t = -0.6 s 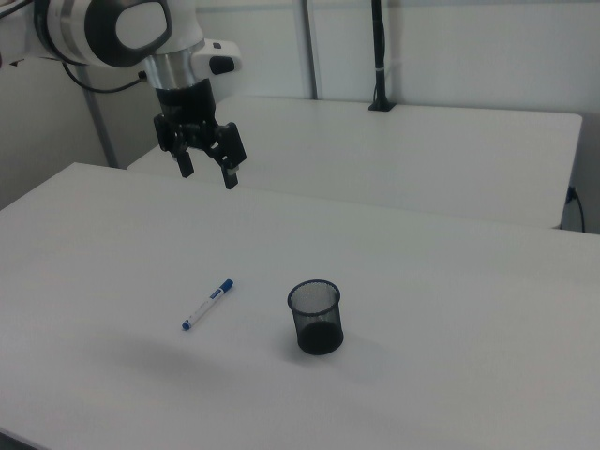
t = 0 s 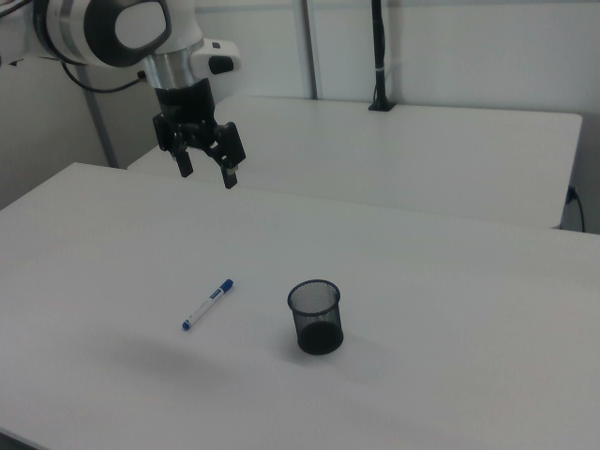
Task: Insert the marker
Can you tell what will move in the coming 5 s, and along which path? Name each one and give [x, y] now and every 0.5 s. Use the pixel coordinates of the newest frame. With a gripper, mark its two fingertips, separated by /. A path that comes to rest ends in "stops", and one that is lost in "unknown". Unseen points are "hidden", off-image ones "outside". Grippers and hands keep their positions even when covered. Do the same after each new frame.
blue and white marker: [208, 305] [208, 305] [208, 305] [208, 305] [208, 305] [208, 305] [208, 305] [211, 303] [236, 281] [262, 258] [287, 255]
gripper: [231, 186]/[191, 175] [232, 186]/[191, 177] [238, 206]/[191, 204] [236, 235]/[196, 231] [243, 271]/[216, 263] [237, 287]/[213, 280] [231, 293]/[215, 288] [228, 292]/[221, 291] [243, 257]/[236, 255] [271, 223]/[264, 221] [314, 223]/[307, 221]

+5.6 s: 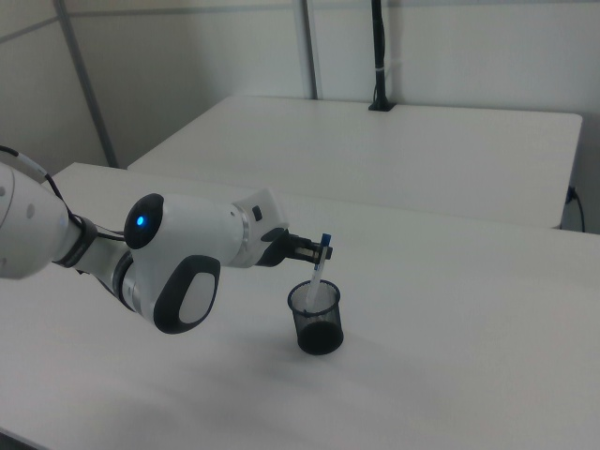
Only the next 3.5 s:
blue and white marker: [317, 273] [319, 280] [317, 303] stops
gripper: [329, 252]/[322, 250] [331, 259]/[324, 257] [340, 269]/[321, 263] [347, 261]/[316, 248] [337, 232]/[300, 218] [268, 192]/[236, 177] [224, 187]/[193, 173] [236, 194]/[201, 183]

